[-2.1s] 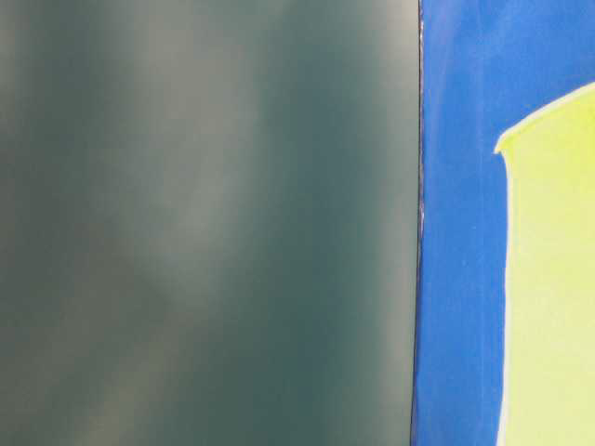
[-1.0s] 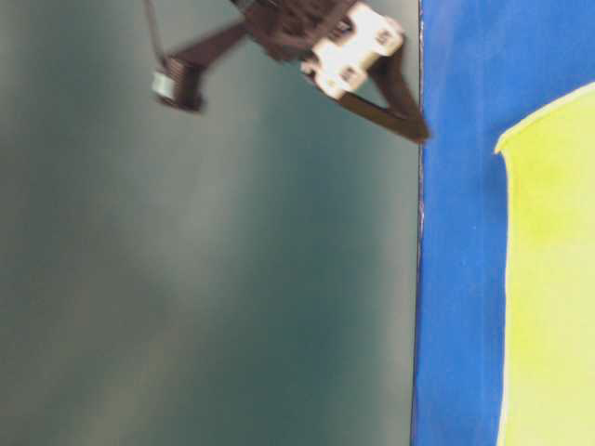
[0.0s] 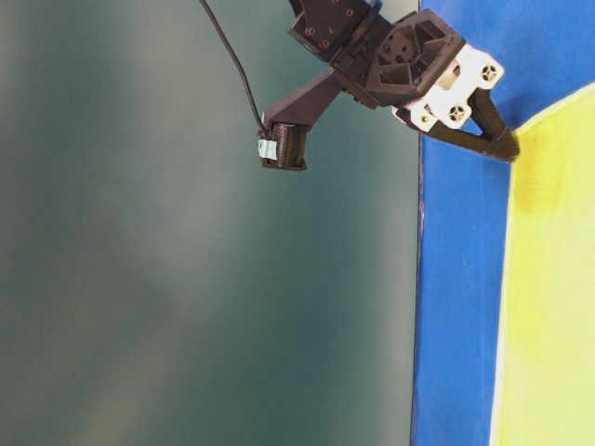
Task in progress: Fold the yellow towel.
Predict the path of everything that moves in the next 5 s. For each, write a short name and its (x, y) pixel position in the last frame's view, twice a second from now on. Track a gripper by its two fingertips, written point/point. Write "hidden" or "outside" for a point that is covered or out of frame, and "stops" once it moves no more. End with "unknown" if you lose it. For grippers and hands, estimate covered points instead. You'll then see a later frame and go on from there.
yellow towel: (550, 281) (542, 281) (527, 278) (555, 260) (581, 101) (587, 95) (592, 94) hidden hidden hidden hidden
right gripper: (515, 160)/(513, 151) (496, 157)/(496, 151) (453, 160)/(453, 153) (507, 140)/(509, 131) (593, 63)/(593, 59) (593, 52)/(593, 50) (593, 73)/(593, 47) (593, 92)/(593, 69) (593, 109)/(593, 99) (593, 112)/(593, 109) (553, 106)/(553, 101)

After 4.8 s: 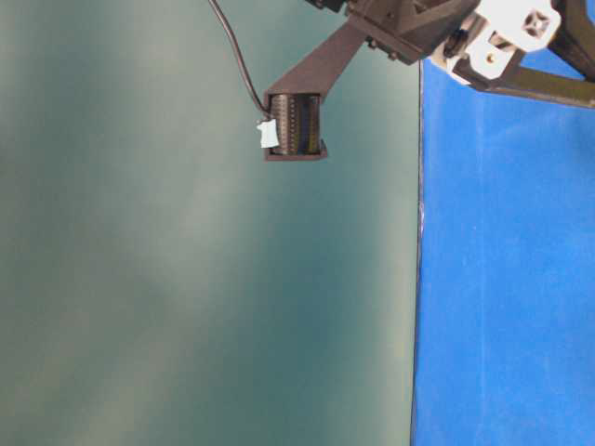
yellow towel: hidden (526, 228) (461, 225) (434, 258) (448, 201) (454, 110) (439, 34) (461, 51) (493, 91) (525, 132) (534, 162)
right gripper: (593, 108)/(593, 104) (463, 102)/(463, 96) (320, 99)/(323, 93) (307, 119)/(310, 113) (282, 167)/(285, 161) (287, 165)/(289, 160) outside outside outside (398, 193)/(400, 188) (405, 193)/(408, 186)
left gripper: outside outside outside (350, 383)/(337, 377) (353, 206)/(339, 202) (378, 34)/(364, 30) outside outside outside (593, 177)/(593, 181) (593, 268)/(569, 243)

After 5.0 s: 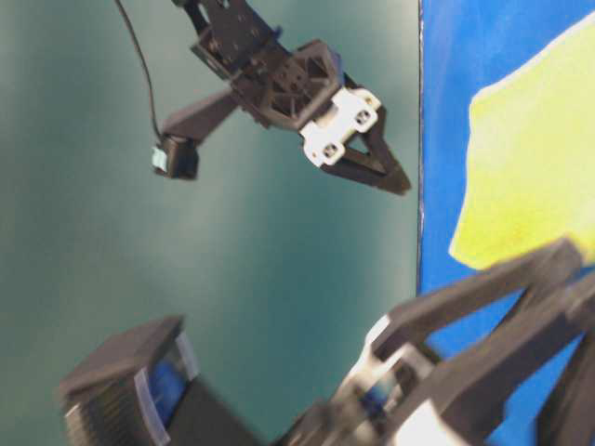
yellow towel: (534, 163) (534, 163) (534, 163) (534, 163) (534, 163) (532, 163) (530, 163) (528, 163) (524, 162) (518, 161) (512, 160)
right gripper: (405, 193)/(408, 186) (295, 127)/(297, 120) (233, 25)/(238, 19) (288, 47)/(292, 41) (343, 70)/(346, 63) (386, 86)/(388, 79) (421, 98)/(423, 91) (457, 110)/(458, 103) (465, 108)/(466, 100) (454, 95)/(456, 87) (443, 82)/(446, 74)
left gripper: (593, 269)/(569, 244) (389, 386)/(362, 350) (262, 377)/(258, 365) (306, 332)/(300, 324) (349, 288)/(342, 282) (387, 267)/(380, 262) (421, 261)/(415, 256) (454, 254)/(449, 250) (471, 256)/(466, 251) (475, 262)/(468, 257) (479, 269)/(471, 264)

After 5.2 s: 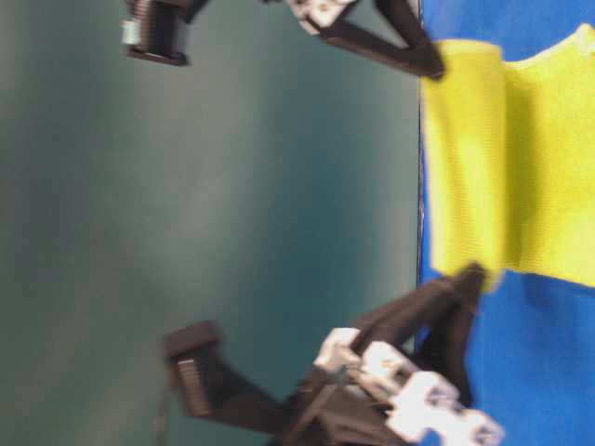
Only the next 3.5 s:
yellow towel: (509, 160) (534, 157) (549, 157) stops
right gripper: (439, 76)/(442, 69) (502, 71)/(487, 68) (519, 55)/(492, 63) (479, 30)/(449, 52) outside outside outside outside
left gripper: (481, 271)/(472, 267) (540, 266)/(507, 271) (550, 276)/(502, 278) (454, 324)/(411, 309) (206, 432)/(198, 426) outside outside outside

